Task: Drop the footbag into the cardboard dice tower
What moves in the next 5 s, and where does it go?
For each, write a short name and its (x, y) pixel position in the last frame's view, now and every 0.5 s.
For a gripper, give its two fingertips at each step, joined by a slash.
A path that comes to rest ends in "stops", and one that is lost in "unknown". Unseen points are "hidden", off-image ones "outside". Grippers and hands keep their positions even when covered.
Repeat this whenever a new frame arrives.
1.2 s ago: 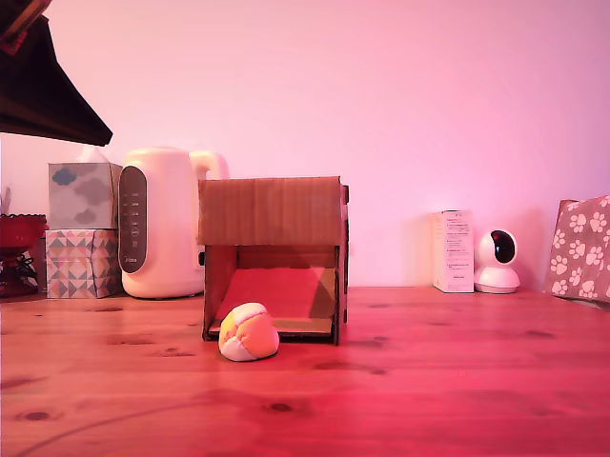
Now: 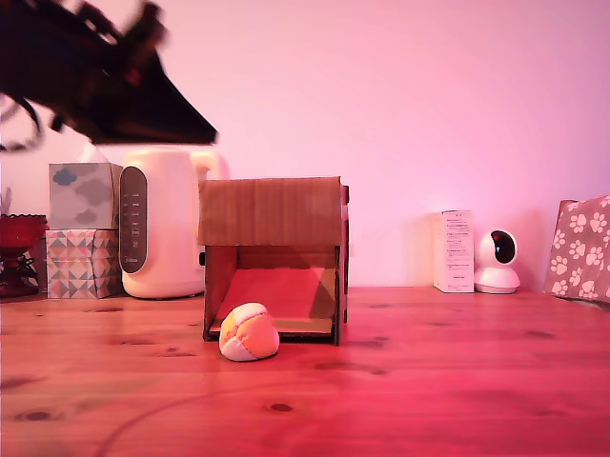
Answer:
orange and white footbag: (249, 332) (249, 332) (249, 332) (249, 332) (249, 332) (249, 332) (235, 293) (218, 243) (201, 194) (220, 94) (261, 72)
gripper: (212, 132)/(212, 131) (188, 212)/(189, 212) (186, 267)/(187, 267) (194, 262)/(225, 254) (218, 295)/(276, 286) (229, 334)/(288, 329) (250, 346)/(275, 344) (244, 293)/(253, 291) (209, 218)/(218, 214) (233, 81)/(242, 76) (272, 54)/(281, 50)

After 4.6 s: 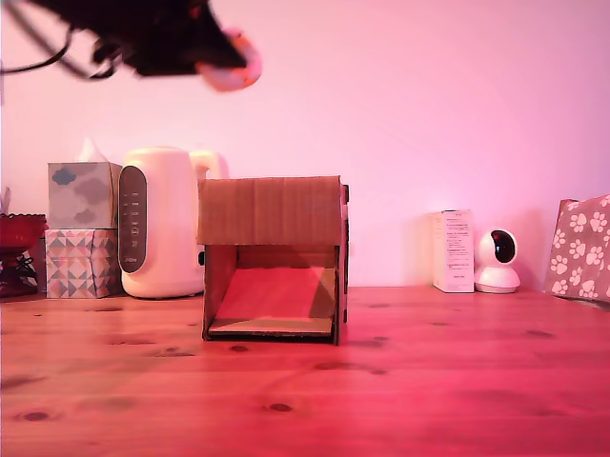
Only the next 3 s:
orange and white footbag: (229, 61) (274, 77) (277, 149) (277, 227) (277, 306) (276, 329) (276, 329)
gripper: (237, 67)/(246, 62) (285, 84)/(293, 81) (289, 155)/(297, 153) (275, 160)/(313, 148) (267, 114)/(281, 108) (271, 117)/(272, 117) (217, 147)/(217, 147)

